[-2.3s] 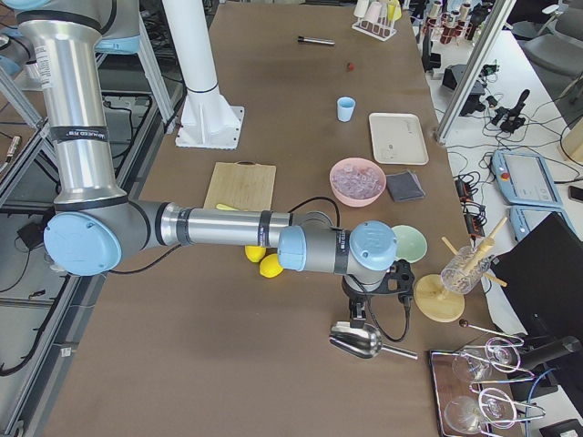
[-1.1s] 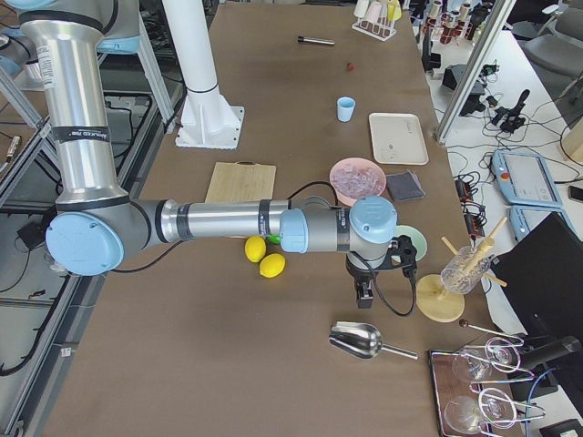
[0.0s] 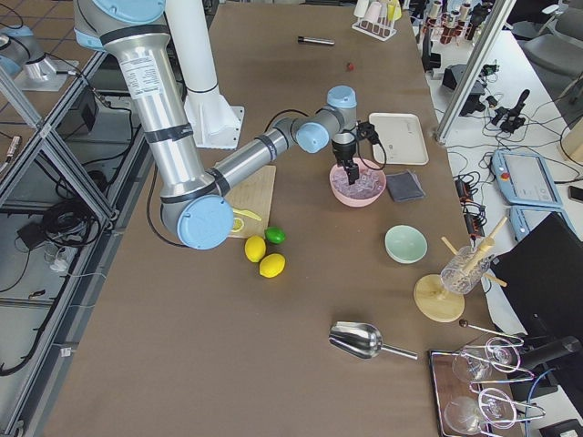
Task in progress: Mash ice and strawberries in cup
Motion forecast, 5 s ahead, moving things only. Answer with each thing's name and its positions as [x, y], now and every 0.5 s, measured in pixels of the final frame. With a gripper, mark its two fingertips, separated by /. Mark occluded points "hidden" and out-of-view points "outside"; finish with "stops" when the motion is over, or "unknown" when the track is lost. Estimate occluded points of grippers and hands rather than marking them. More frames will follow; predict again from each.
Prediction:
robot's right gripper: [341, 169]/[351, 186] [339, 170]/[353, 184] [345, 176]/[359, 186] [347, 184]/[360, 192] [345, 188]/[359, 196] [344, 186]/[358, 195] [342, 188]/[355, 198] [340, 187]/[351, 197] [341, 189]/[350, 197] [343, 191]/[350, 197] [346, 191]/[351, 195]

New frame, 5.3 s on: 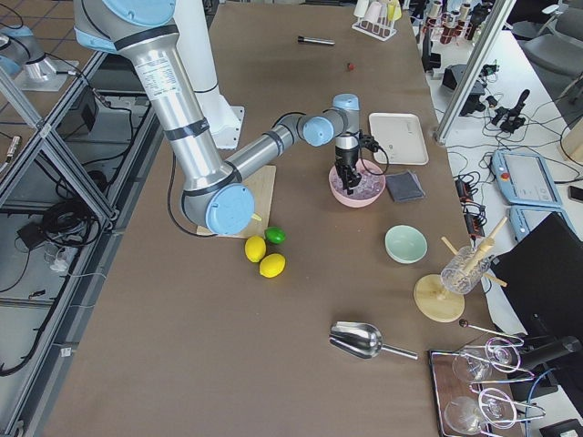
ice cube: [350, 193] [353, 178] [356, 157] [359, 123] [355, 104] [347, 99] [347, 101] [347, 103] hidden hidden hidden
robot's right gripper: [346, 191]/[350, 194] [347, 185]/[351, 188] [355, 154]/[357, 157] [358, 113]/[360, 116] [354, 100]/[355, 103] [346, 96]/[348, 99] [344, 96]/[346, 100] [345, 96]/[347, 102] [345, 92]/[350, 105] [352, 110]/[359, 123] [355, 143]/[364, 156]

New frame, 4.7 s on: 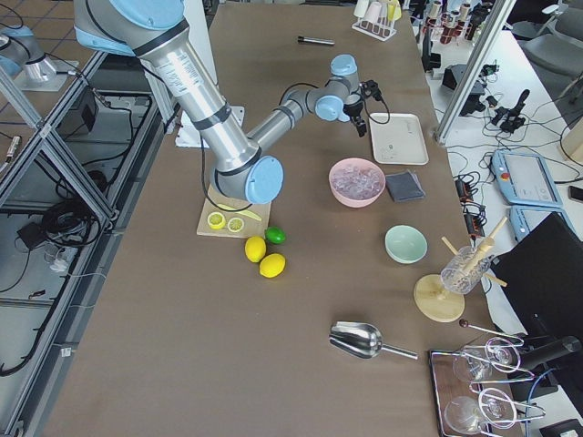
ice cube: [369, 181] [369, 181] [369, 181] [369, 181] [369, 181] [369, 181] [369, 180] [368, 179] [368, 178] [366, 165] [361, 137]
robot's right gripper: [354, 122]/[362, 135] [355, 156]/[364, 170] [350, 177]/[361, 191] [353, 173]/[364, 185] [361, 169]/[370, 180] [362, 171]/[370, 181] [362, 174]/[369, 182] [362, 178]/[367, 184] [362, 178]/[366, 183] [366, 166]/[370, 171] [363, 130]/[366, 135]

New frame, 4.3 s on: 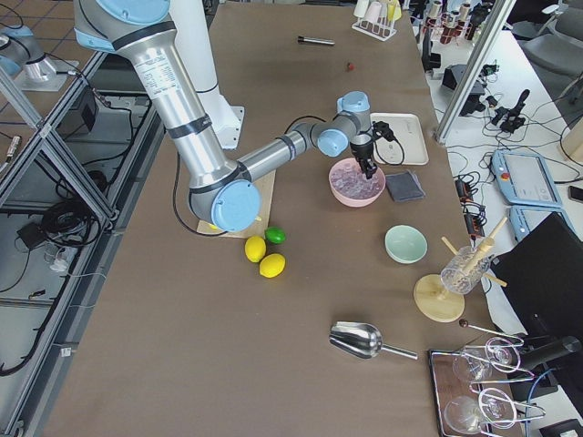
ice cube: [368, 178] [363, 149] [359, 121] [354, 93] [349, 95] [348, 99] hidden hidden hidden hidden hidden
robot's right gripper: [365, 173]/[369, 178] [366, 148]/[370, 153] [360, 108]/[362, 113] [353, 85]/[355, 90] [346, 92]/[348, 96] [345, 92]/[348, 99] [345, 101]/[351, 114] [352, 139]/[363, 153] [356, 170]/[370, 182] [360, 176]/[374, 185] [356, 178]/[371, 185]

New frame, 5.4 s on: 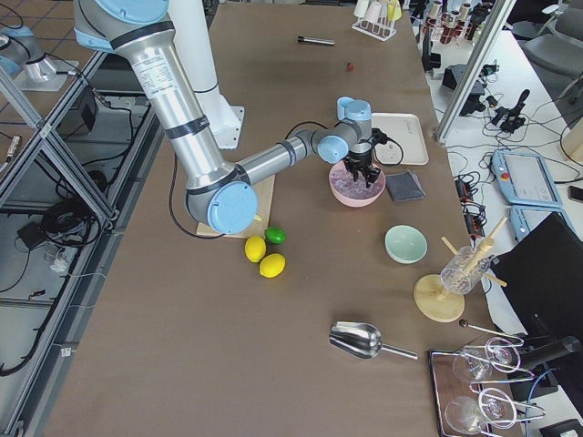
ice cube: [362, 185] [363, 181] [363, 177] [364, 173] [359, 151] [352, 126] [345, 101] hidden hidden hidden hidden
robot's right gripper: [356, 181]/[368, 187] [357, 183]/[365, 187] [358, 183]/[363, 186] [362, 174]/[367, 177] [355, 134]/[359, 138] [342, 95]/[344, 98] [341, 92]/[343, 95] [345, 94]/[346, 98] [345, 94]/[348, 100] [346, 102]/[352, 116] [358, 132]/[369, 149]

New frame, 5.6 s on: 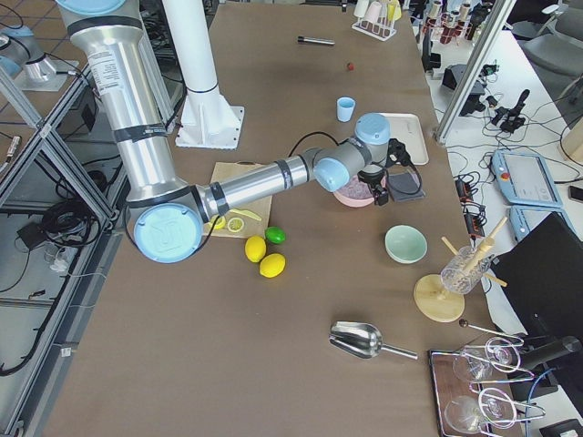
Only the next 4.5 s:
robot's left gripper: [342, 6]/[342, 12] [351, 17]/[352, 23] [357, 20]/[358, 27] [358, 22]/[358, 30] [354, 28]/[355, 36] [347, 43]/[346, 51] [349, 45]/[347, 54] [350, 50]/[348, 60] [351, 56]/[348, 65] [352, 58]/[348, 68]
robot's right gripper: [361, 182]/[376, 203] [333, 237]/[345, 265] [315, 281]/[324, 314] [312, 291]/[316, 325] [309, 298]/[308, 332] [308, 294]/[309, 327] stops

